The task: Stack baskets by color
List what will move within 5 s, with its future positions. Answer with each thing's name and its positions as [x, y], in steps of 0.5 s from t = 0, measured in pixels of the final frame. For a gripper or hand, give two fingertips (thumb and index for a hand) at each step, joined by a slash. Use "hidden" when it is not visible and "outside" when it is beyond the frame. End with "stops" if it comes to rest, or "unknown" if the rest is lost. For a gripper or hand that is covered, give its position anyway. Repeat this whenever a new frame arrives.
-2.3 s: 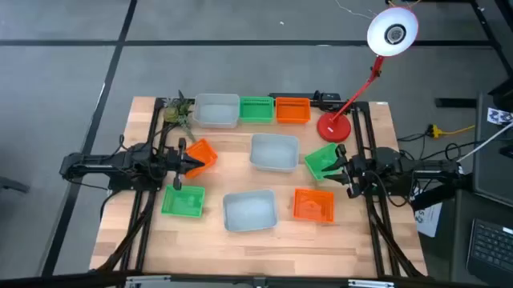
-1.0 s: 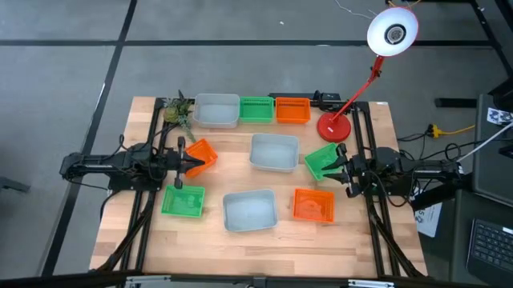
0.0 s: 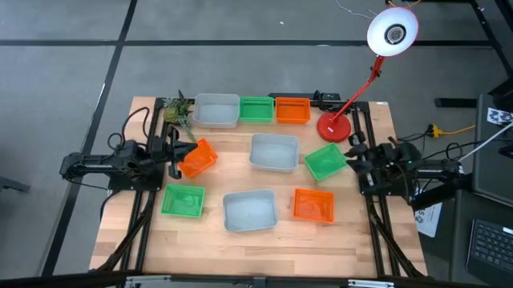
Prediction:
orange plastic basket: [313, 205] [313, 205] [313, 205] [313, 205] [313, 205] [317, 207] [317, 208] [317, 208] [316, 207] [314, 209] [299, 166]
robot's right gripper: [347, 160]/[345, 154] [321, 154]/[321, 149] [315, 184]/[314, 179] [313, 201]/[312, 196] [307, 195]/[307, 190] [307, 196]/[307, 191] [312, 195]/[312, 190] [314, 198]/[314, 193] [316, 201]/[317, 196] [317, 198]/[317, 198] [304, 135]/[304, 135]

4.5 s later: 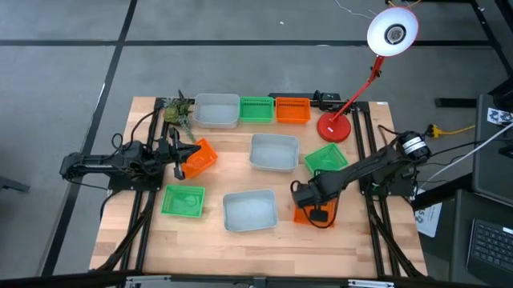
orange plastic basket: [314, 209] [299, 166] [284, 123] [288, 111] [298, 105] [303, 102] [298, 105] [295, 108] stops
hand on the right: outside outside outside outside [331, 275]/[334, 262] [335, 268]/[338, 255] [329, 267]/[331, 254] [325, 265]/[327, 251] [325, 265]/[327, 251] [325, 264]/[328, 249] [324, 263]/[330, 245]
robot's right gripper: [317, 198]/[317, 198] [304, 135]/[304, 135] [283, 106]/[283, 106] [281, 96]/[281, 96] [298, 95]/[298, 95] [304, 90]/[304, 90] [295, 94]/[295, 94] [294, 100]/[294, 100] [296, 101]/[296, 100] [296, 101]/[296, 100] [297, 103]/[297, 95]

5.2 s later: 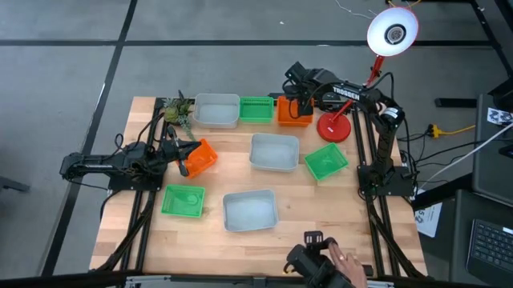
hand on the right: [324, 262]/[331, 243] [317, 277]/[319, 258] [320, 278]/[324, 262] [319, 275]/[323, 258] [318, 271]/[322, 255] outside outside outside outside outside outside
robot's right gripper: [301, 100]/[300, 92] [295, 103]/[293, 95] [297, 97]/[297, 89] [293, 86]/[294, 80] [292, 89]/[292, 88] [293, 82]/[293, 82] [293, 107]/[293, 107] [302, 124]/[303, 123] [305, 132]/[305, 131] [297, 137]/[297, 136] [293, 130]/[293, 129]

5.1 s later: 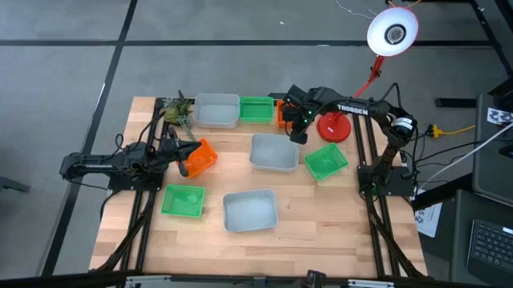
robot's right gripper: [294, 130]/[294, 129] [300, 130]/[301, 129] [303, 138]/[303, 137] [295, 127]/[295, 126] [293, 122]/[293, 122] [293, 121]/[294, 120] [302, 127]/[302, 126] [327, 148]/[327, 147] [322, 156]/[323, 150] [323, 153]/[323, 146] [320, 158]/[319, 152]

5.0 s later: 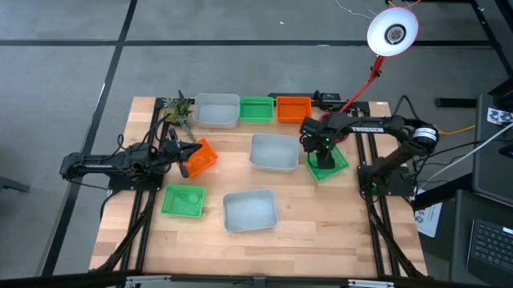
green plastic basket: [327, 163] [326, 166] [298, 146] [254, 108] stops
robot's left gripper: [202, 145]/[202, 145] [202, 145]/[202, 145] [202, 145]/[202, 145] [202, 145]/[202, 145] [202, 145]/[202, 145] [202, 145]/[202, 145] [202, 145]/[202, 145] [202, 145]/[202, 145] [202, 151]/[202, 151] [212, 151]/[212, 151] [237, 142]/[237, 142]
robot's right gripper: [320, 158]/[319, 152] [326, 157]/[326, 156] [298, 130]/[298, 130] [258, 93]/[258, 93] [264, 88]/[264, 88] [266, 92]/[266, 92] [263, 95]/[265, 89] [261, 108]/[263, 103] [294, 135]/[294, 130] [311, 140]/[312, 135] [314, 143]/[315, 138]

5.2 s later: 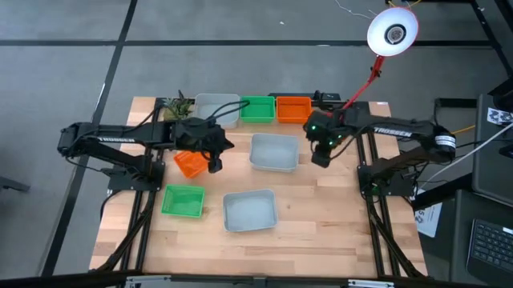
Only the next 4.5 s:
grey plastic basket: [274, 152] [267, 151] [259, 151] [253, 150] [253, 150] [252, 150] [232, 132] [207, 106] [213, 106] [218, 106]
hand on the left: outside outside outside outside outside outside outside [153, 278]/[148, 270] [161, 267]/[158, 257] [170, 257]/[169, 245]
robot's left gripper: [235, 145]/[235, 145] [234, 144]/[234, 144] [237, 149]/[237, 152] [253, 128]/[253, 134] [253, 129]/[253, 134] [251, 138]/[251, 141] [232, 115]/[232, 115] [199, 87]/[199, 87] [211, 88]/[211, 88] [215, 89]/[215, 89]
robot's right gripper: [317, 153]/[319, 149] [283, 149]/[285, 145] [310, 155]/[312, 151] [321, 154]/[323, 150] [328, 160]/[330, 156] [324, 159]/[326, 155] [323, 159]/[326, 155] [318, 157]/[320, 153] stops

